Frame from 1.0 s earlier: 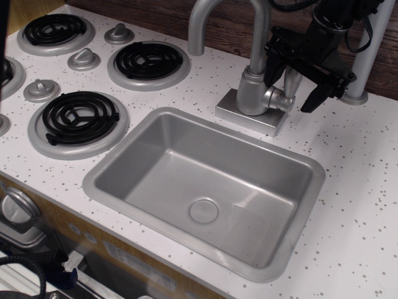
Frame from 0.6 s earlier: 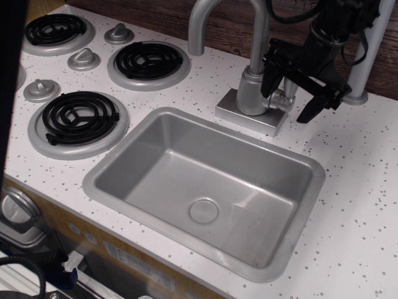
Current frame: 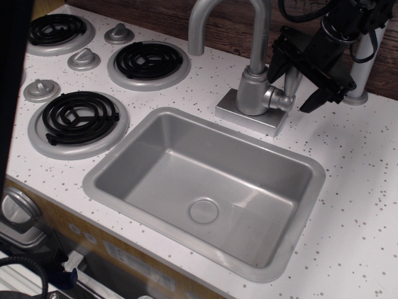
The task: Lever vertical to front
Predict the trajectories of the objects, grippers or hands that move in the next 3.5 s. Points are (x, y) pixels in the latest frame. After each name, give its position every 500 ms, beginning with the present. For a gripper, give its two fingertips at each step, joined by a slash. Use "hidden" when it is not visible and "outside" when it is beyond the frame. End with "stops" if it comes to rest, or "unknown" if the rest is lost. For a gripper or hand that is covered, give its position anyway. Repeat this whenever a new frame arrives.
silver faucet lever: (290, 85) (290, 85) (290, 85) (287, 89) (282, 104) (278, 113) stops
black robot gripper: (270, 82)/(302, 111) (278, 67)/(307, 93) (281, 69)/(300, 86) (276, 81)/(295, 95) (266, 110)/(285, 121) (260, 119)/(282, 132) (246, 120)/(282, 139) (247, 113)/(285, 135)

